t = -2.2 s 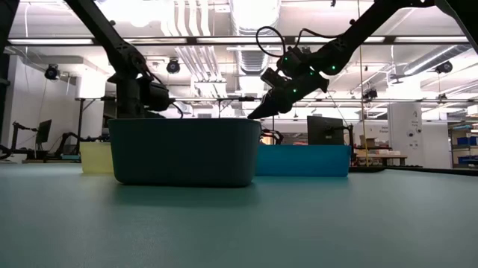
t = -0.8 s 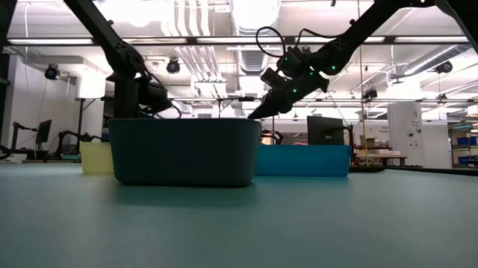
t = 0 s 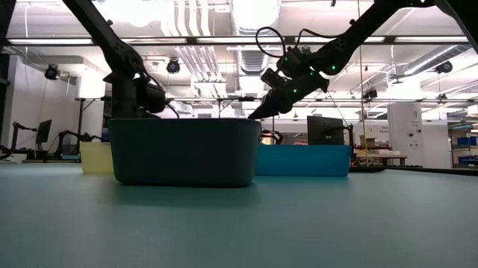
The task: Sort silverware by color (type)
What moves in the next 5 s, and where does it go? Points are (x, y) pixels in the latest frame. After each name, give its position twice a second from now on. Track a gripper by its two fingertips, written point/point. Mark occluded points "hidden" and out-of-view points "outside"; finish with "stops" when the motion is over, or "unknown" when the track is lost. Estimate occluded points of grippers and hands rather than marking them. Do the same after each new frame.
robot's left gripper: (123, 164)/(123, 164) (116, 167)/(116, 167) (125, 159)/(125, 159) (161, 112)/(161, 112) (176, 80)/(176, 80) (180, 82)/(180, 82) (183, 82)/(183, 82) stops
robot's right gripper: (249, 118)/(248, 118) (249, 118)/(248, 118) (249, 118)/(248, 118) (261, 122)/(261, 124) (289, 141)/(291, 141) (292, 156)/(295, 156) (295, 164)/(297, 163) (306, 169)/(308, 168) (297, 159)/(299, 158) (280, 162)/(282, 162) (286, 172)/(288, 171)

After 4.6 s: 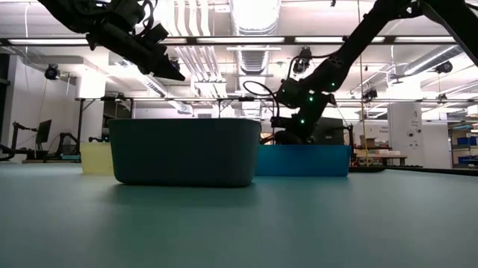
robot's right gripper: (281, 165)/(284, 164) (286, 172)/(288, 171) (285, 169)/(287, 167) (290, 171)/(291, 169) (293, 169)/(295, 167) (283, 161)/(284, 161) (284, 171)/(285, 171) (283, 169)/(284, 168) (290, 155)/(292, 155) (310, 166)/(312, 166) (312, 167)/(314, 168)

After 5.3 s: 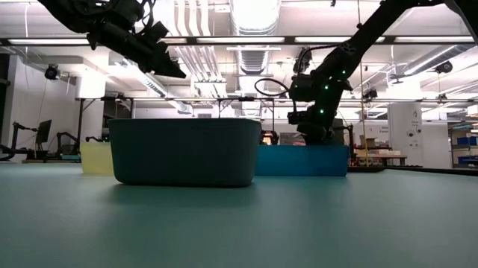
robot's left gripper: (185, 77)/(185, 77) (185, 77)/(185, 77) (185, 77)/(185, 77) (185, 77)/(185, 77) (191, 61)/(191, 61) (156, 41)/(156, 41) (123, 30)/(123, 30) (121, 57)/(121, 57) (127, 67)/(127, 67) (130, 79)/(130, 79) (131, 80)/(131, 80)
robot's right gripper: (308, 163)/(309, 162) (284, 163)/(286, 163) (283, 168)/(285, 168) (282, 158)/(284, 158) (269, 122)/(270, 124) (301, 94)/(300, 96) (335, 80)/(333, 83) (357, 82)/(353, 85) (361, 97)/(359, 98) (361, 104)/(359, 106) (363, 102)/(360, 104)

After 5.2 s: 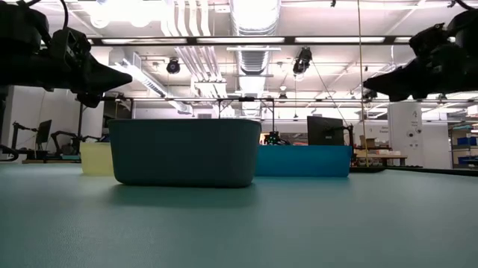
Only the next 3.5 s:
robot's right gripper: (365, 95)/(362, 97) (371, 86)/(367, 88) (369, 88)/(367, 91) (373, 85)/(370, 88) stops

